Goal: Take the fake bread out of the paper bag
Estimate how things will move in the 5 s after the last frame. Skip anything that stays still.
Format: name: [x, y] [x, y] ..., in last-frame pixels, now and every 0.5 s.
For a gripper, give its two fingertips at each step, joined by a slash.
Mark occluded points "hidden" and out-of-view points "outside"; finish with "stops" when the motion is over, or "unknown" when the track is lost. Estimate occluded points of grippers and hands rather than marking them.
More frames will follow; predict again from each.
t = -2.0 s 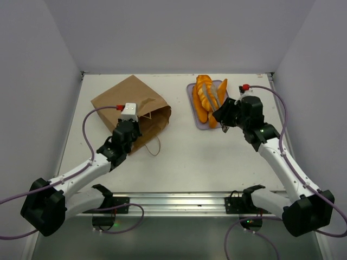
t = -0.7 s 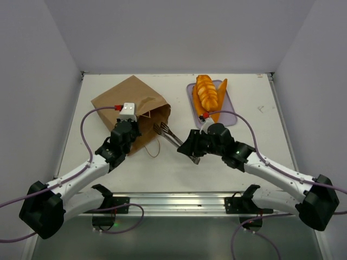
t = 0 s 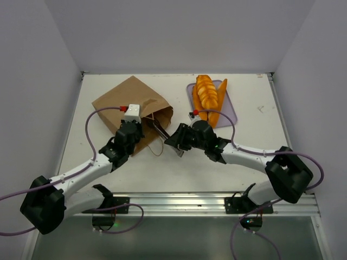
metal tongs: [165, 136] [157, 131] [153, 127] [153, 127] [152, 127] [149, 124] [145, 122] [145, 122] [149, 127] [159, 133] [172, 135]
robot's left gripper: [140, 121]/[140, 121] [141, 121]/[141, 121] [141, 122]/[141, 122] [141, 122]/[141, 122] [141, 122]/[141, 122] [142, 121]/[142, 121] [142, 121]/[142, 121] [142, 120]/[142, 120] [147, 119]/[147, 119] [144, 117]/[144, 117] [141, 115]/[141, 115]
robot's right gripper: [165, 142]/[170, 143] [157, 136]/[162, 139] [156, 132]/[160, 136] [157, 130]/[160, 135] [156, 130]/[159, 135] [153, 127]/[156, 132] [151, 126]/[154, 131] [151, 127]/[153, 131] [154, 132]/[156, 136] [161, 139]/[163, 142] [173, 140]/[175, 142]

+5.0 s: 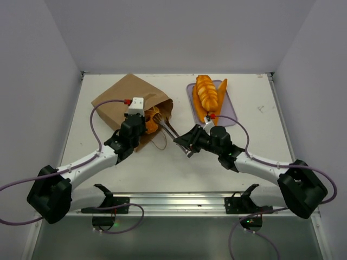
metal tongs: [173, 135] [190, 136] [199, 137] [205, 133] [217, 125] [233, 117] [242, 117] [238, 119] [233, 119] [229, 119] [227, 118]
ring-shaped fake bread: [150, 120] [167, 121] [174, 121] [180, 116] [198, 105] [220, 95] [236, 100] [235, 105] [232, 106] [228, 106] [226, 106]
robot's right gripper: [174, 140]/[177, 142] [194, 141]/[197, 144] [201, 144]/[203, 146] [206, 140]/[209, 142] [218, 133]/[223, 134] [233, 124]/[239, 125] [240, 124]/[248, 125] [236, 125]/[243, 126] [230, 124]/[237, 125] [226, 124]/[233, 125] [224, 124]/[232, 124]

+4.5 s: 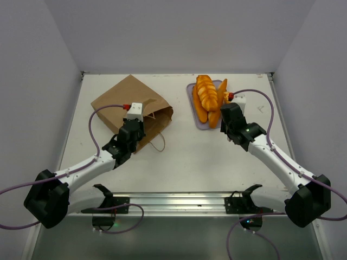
brown paper bag: [132, 112] [132, 112] [132, 112] [131, 112] [136, 117] [161, 125] [151, 124] [128, 112] [124, 107] stops
metal tongs: [228, 119] [227, 118] [225, 116] [224, 115] [217, 118] [213, 119] [213, 120] [206, 123] [201, 126] [195, 127] [189, 129]
robot's left gripper: [140, 120]/[140, 120] [140, 120]/[140, 120] [140, 120]/[140, 120] [139, 120]/[139, 120] [136, 121]/[136, 121] [149, 125]/[149, 125] [145, 126]/[145, 126] [138, 118]/[138, 118] [136, 111]/[148, 112] [126, 112]/[147, 113] [125, 124]/[144, 125]
robot's right gripper: [226, 124]/[232, 125] [223, 124]/[231, 124] [223, 121]/[231, 122] [220, 121]/[228, 122] [215, 125]/[222, 125] [212, 128]/[219, 128] [213, 128]/[220, 128] [207, 130]/[213, 130] [201, 133]/[207, 132] [195, 132]/[201, 132] [187, 136]/[193, 135]

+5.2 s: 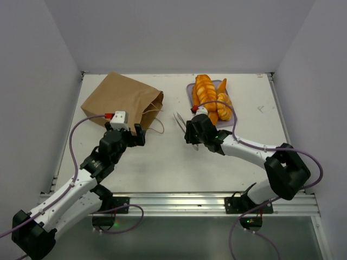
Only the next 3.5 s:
metal tongs: [186, 131] [185, 135] [184, 136] stops
robot's left gripper: [125, 129]/[144, 130] [125, 130]/[143, 131] [124, 132]/[143, 133] [124, 131]/[142, 133] [123, 133]/[142, 134] [125, 137]/[143, 139] [128, 138]/[145, 141] [129, 138]/[146, 142]
robot's right gripper: [185, 137]/[191, 136] [182, 143]/[189, 142] [180, 145]/[189, 143] [175, 145]/[190, 142] [175, 141]/[193, 138] [190, 133]/[209, 130] [207, 138]/[226, 138] [209, 139]/[228, 139]

